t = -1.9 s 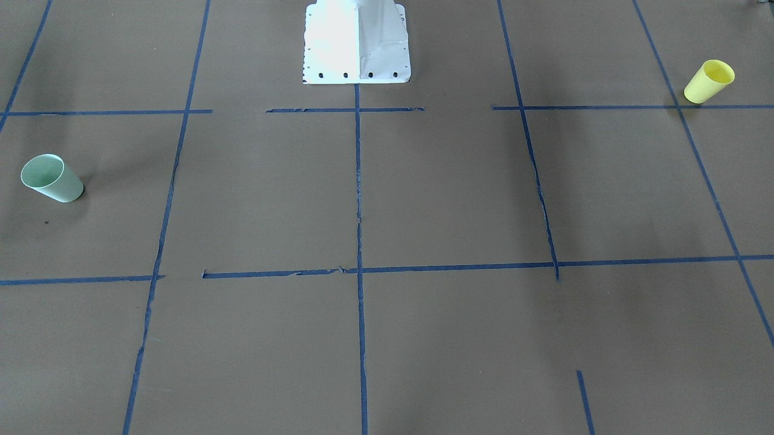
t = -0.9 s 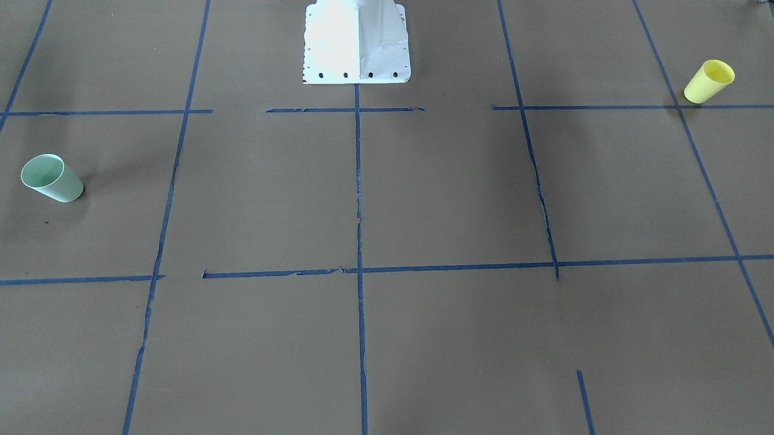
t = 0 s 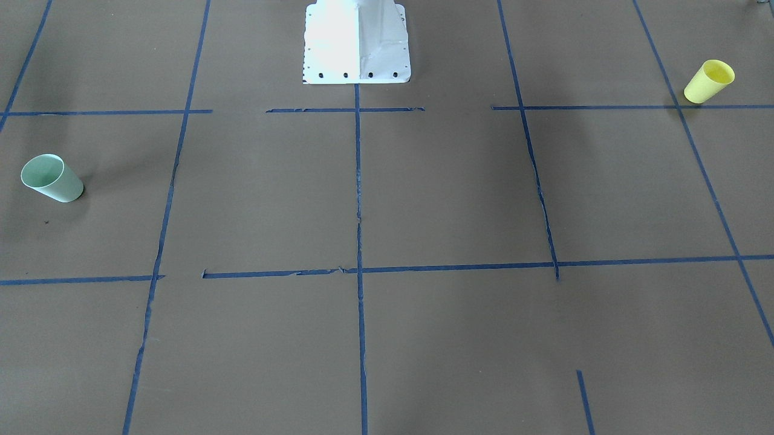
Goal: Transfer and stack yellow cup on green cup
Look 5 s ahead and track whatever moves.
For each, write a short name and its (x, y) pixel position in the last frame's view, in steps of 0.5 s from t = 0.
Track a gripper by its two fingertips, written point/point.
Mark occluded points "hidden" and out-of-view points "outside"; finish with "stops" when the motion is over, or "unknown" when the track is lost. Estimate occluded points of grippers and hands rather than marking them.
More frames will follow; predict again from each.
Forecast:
robot's left gripper: outside outside/(739, 162) (760, 139)/(724, 162) (766, 117)/(742, 148) (751, 99)/(740, 134) (716, 80)/(719, 115) (692, 65)/(704, 96) (682, 60)/(696, 89) (686, 66)/(699, 94) (691, 71)/(704, 99) (697, 72)/(709, 100)

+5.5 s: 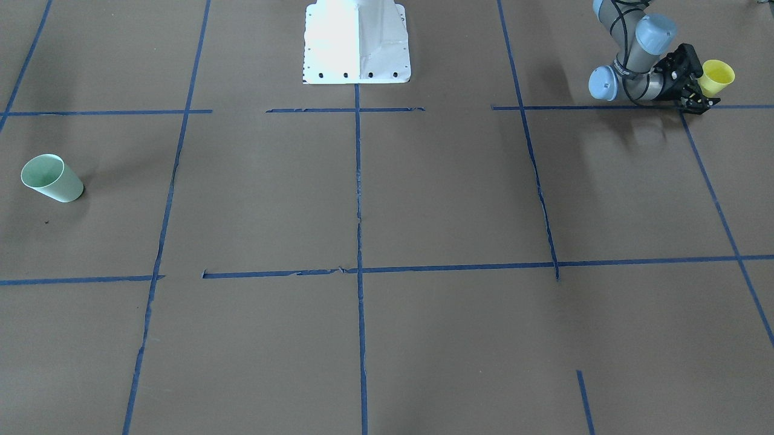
yellow cup: (709, 81) (727, 79) (745, 77) (758, 75) hidden hidden hidden hidden hidden hidden (733, 272)
robot's left gripper: (706, 72)/(718, 101) (715, 74)/(725, 97) (735, 69)/(743, 90) outside outside outside outside outside outside outside (753, 299)/(703, 287)

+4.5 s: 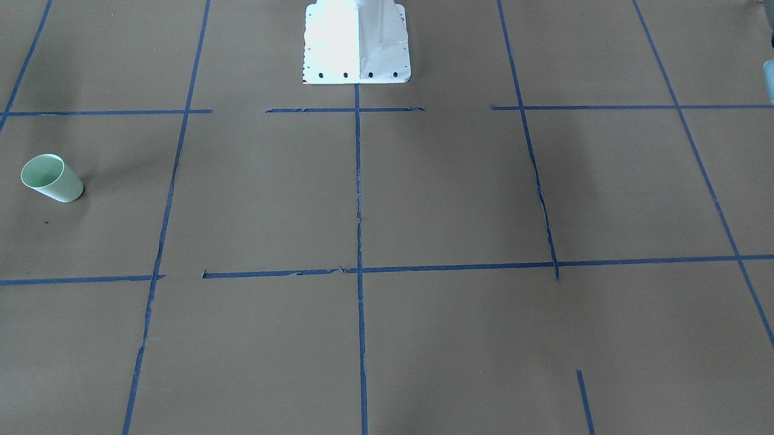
yellow cup: hidden (733, 272) (614, 261) (491, 249) (421, 241) (394, 235) (378, 231) stops
robot's left gripper: outside (755, 299)/(705, 287) (575, 288)/(530, 280) (481, 268)/(438, 267) (428, 273)/(388, 276) (402, 257)/(363, 259) (398, 253)/(360, 256) stops
robot's right gripper: outside outside outside (68, 173)/(16, 189) (141, 190)/(83, 201) (210, 227)/(148, 236) (290, 259)/(224, 266) (337, 251)/(271, 258) (355, 237)/(296, 245) (363, 229)/(309, 239) (368, 231)/(319, 241)

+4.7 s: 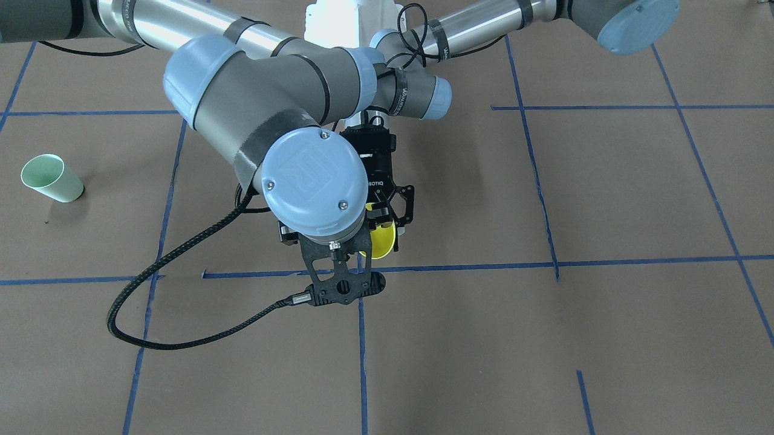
yellow cup: (375, 231) (375, 231) (375, 231) (377, 229) (381, 229) (387, 229) (386, 232) (370, 240) (290, 279) (208, 251) (125, 196)
robot's left gripper: (394, 251)/(356, 254) (394, 251)/(356, 253) (395, 251)/(357, 254) (396, 252)/(358, 254) (396, 248)/(354, 251) (401, 246)/(353, 249) (411, 247)/(361, 251) (418, 249)/(369, 252) (424, 253)/(373, 252) (488, 283)/(434, 276) (565, 307)/(510, 298)
robot's right gripper: (365, 228)/(313, 238) (369, 232)/(321, 242) (357, 236)/(336, 241) (352, 238)/(344, 239) (358, 239)/(356, 240) (366, 238)/(364, 239) (365, 237)/(363, 237) (341, 245)/(339, 245) (262, 284)/(260, 285) (158, 284)/(156, 284) (81, 205)/(79, 205)

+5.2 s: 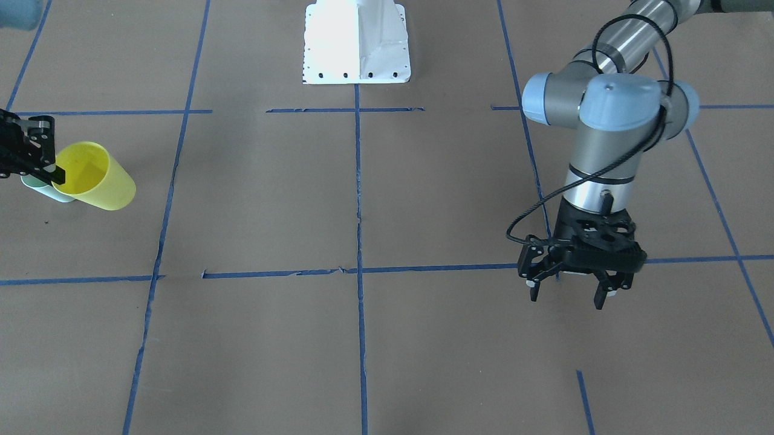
yellow cup: (94, 175) (62, 158) (30, 140) (26, 145) (24, 152) (23, 158) (30, 163) (38, 168) (45, 173) stops
robot's left gripper: (592, 303)/(535, 296) (635, 273)/(578, 272) (646, 255)/(592, 253) (646, 251)/(592, 249) (647, 244)/(594, 242) (647, 243)/(593, 241) (646, 243)/(593, 241) (653, 242)/(599, 238) (719, 243)/(661, 231) outside/(766, 196) outside
robot's right gripper: (62, 180)/(60, 181) (25, 144)/(23, 144) (4, 141)/(2, 141) outside outside outside (10, 154)/outside (10, 147)/outside outside outside outside

